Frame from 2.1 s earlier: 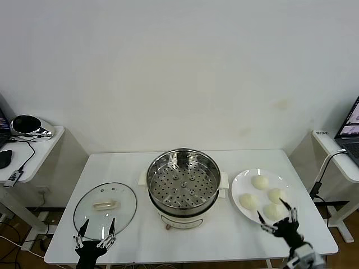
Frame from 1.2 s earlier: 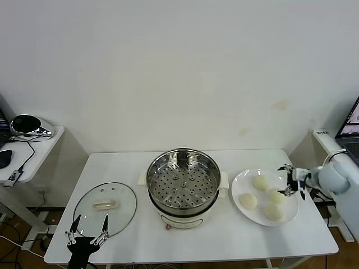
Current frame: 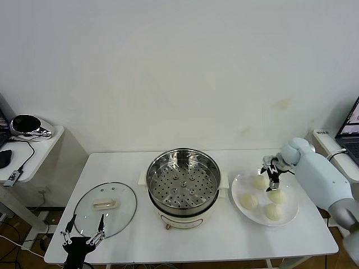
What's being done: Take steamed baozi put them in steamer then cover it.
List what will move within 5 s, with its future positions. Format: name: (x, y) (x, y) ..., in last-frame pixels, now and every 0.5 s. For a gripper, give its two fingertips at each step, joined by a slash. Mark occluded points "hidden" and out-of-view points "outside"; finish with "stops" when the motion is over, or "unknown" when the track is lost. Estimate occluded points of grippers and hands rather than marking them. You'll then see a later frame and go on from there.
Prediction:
white baozi: (260, 182) (260, 182) (264, 175) (254, 153) (217, 145) (190, 157) (182, 165) (183, 166) stops
robot's left gripper: (76, 215)/(104, 216) (78, 216)/(105, 217) (77, 216)/(104, 217) (77, 213)/(105, 214) (75, 209)/(102, 210) (70, 210)/(98, 210) (69, 211)/(97, 211) (69, 212)/(98, 212) (69, 209)/(98, 209) (71, 205)/(100, 206) (69, 204)/(98, 205)
robot's right gripper: (263, 175)/(267, 192) (261, 178)/(264, 190) (265, 171)/(268, 182) (253, 146)/(256, 156) (210, 139)/(216, 150) (183, 159)/(192, 167) (179, 164)/(189, 170) (179, 165)/(190, 169) (180, 158)/(199, 168) (226, 152)/(238, 172) (256, 171)/(265, 192)

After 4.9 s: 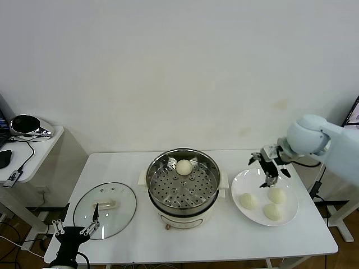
white baozi: (248, 201) (248, 201) (248, 201) (248, 201) (242, 191) (226, 167) (209, 157) (189, 167) (169, 178) (165, 180) (165, 180)
robot's right gripper: (253, 168)/(263, 189) (259, 185)/(268, 205) (250, 193)/(257, 211) (246, 194)/(252, 209) (250, 190)/(254, 201) (243, 154)/(247, 167) (196, 152)/(199, 166) (176, 169)/(177, 181) (168, 175)/(169, 188) (168, 168)/(170, 187) (207, 160)/(213, 182)

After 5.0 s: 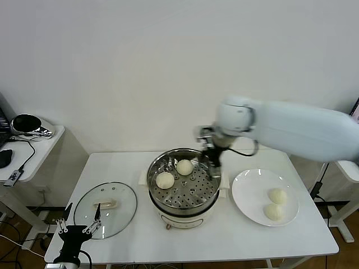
white baozi: (273, 211) (273, 211) (273, 211) (273, 211) (273, 209) (265, 191) (227, 156) (188, 174) (180, 192) (181, 194) (181, 196)
robot's left gripper: (72, 203)/(100, 204) (73, 207)/(101, 208) (72, 209)/(100, 210) (69, 210)/(97, 210) (70, 210)/(98, 210) (70, 208)/(98, 208) (68, 206)/(96, 206) (62, 206)/(92, 205) (61, 207)/(90, 206) (62, 207)/(91, 205) (64, 204)/(93, 204)
robot's right gripper: (207, 160)/(213, 182) (262, 178)/(270, 200) (280, 196)/(289, 217) (276, 203)/(284, 222) (273, 206)/(278, 220) (270, 186)/(274, 197) (226, 151)/(232, 162) (185, 170)/(196, 178) (175, 190)/(188, 194) (173, 191)/(193, 196) (202, 160)/(222, 174)

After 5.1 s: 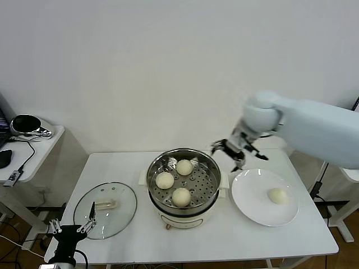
white baozi: (277, 196) (277, 196) (277, 196) (277, 196) (274, 186) (269, 171) (245, 164) (206, 162) (205, 168) (203, 174) (202, 180)
robot's right gripper: (214, 157)/(232, 173) (265, 168)/(275, 188) (282, 183)/(290, 202) (280, 187)/(286, 205) (278, 190)/(283, 204) (278, 175)/(282, 188) (245, 145)/(249, 160) (211, 154)/(213, 170) (207, 167)/(208, 182) (204, 171)/(206, 188) (201, 161)/(201, 182)

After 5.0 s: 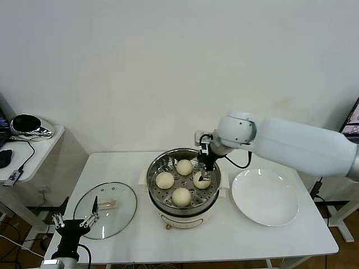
glass lid with cream handle: (105, 211) (105, 211) (105, 211) (105, 211) (105, 211) (105, 211) (104, 210) (102, 205) (109, 191) (116, 177) (143, 177)
robot's left gripper: (69, 198)/(97, 198) (71, 200)/(99, 200) (68, 204)/(97, 206) (84, 204)/(99, 217) (96, 196)/(101, 210) (100, 187)/(104, 200) (102, 187)/(105, 196) (100, 188)/(100, 190) (79, 176)/(80, 177) (103, 155)/(104, 157) (149, 154)/(150, 155)
robot's right gripper: (201, 161)/(201, 182) (199, 143)/(192, 164) (222, 128)/(203, 144) (296, 167)/(270, 169) (346, 190)/(315, 186) (358, 199)/(326, 193) (357, 201)/(325, 195) (350, 199)/(319, 194) (342, 198)/(311, 193) (336, 199)/(306, 195) (329, 203)/(299, 199)

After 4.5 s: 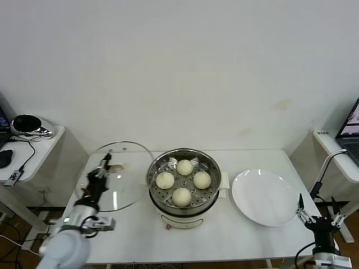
glass lid with cream handle: (116, 177) (143, 177) (170, 177) (182, 177) stops
robot's left gripper: (103, 155)/(104, 157) (149, 154)/(150, 155) (171, 153)/(171, 154) (182, 154)/(182, 156) (183, 156)/(183, 158) (184, 158)/(184, 159) (179, 155)/(182, 166) (135, 173)/(157, 186) (91, 198)/(120, 200) (89, 217)/(115, 216) (90, 225)/(116, 225)
robot's right gripper: (336, 199)/(306, 195) (329, 203)/(299, 199) (322, 205)/(293, 202) (319, 205)/(291, 203) (318, 206)/(290, 204) (317, 206)/(289, 204) (315, 205)/(287, 204) (304, 205)/(278, 205) (296, 206)/(271, 208) (282, 214)/(258, 217) (273, 221)/(250, 225)

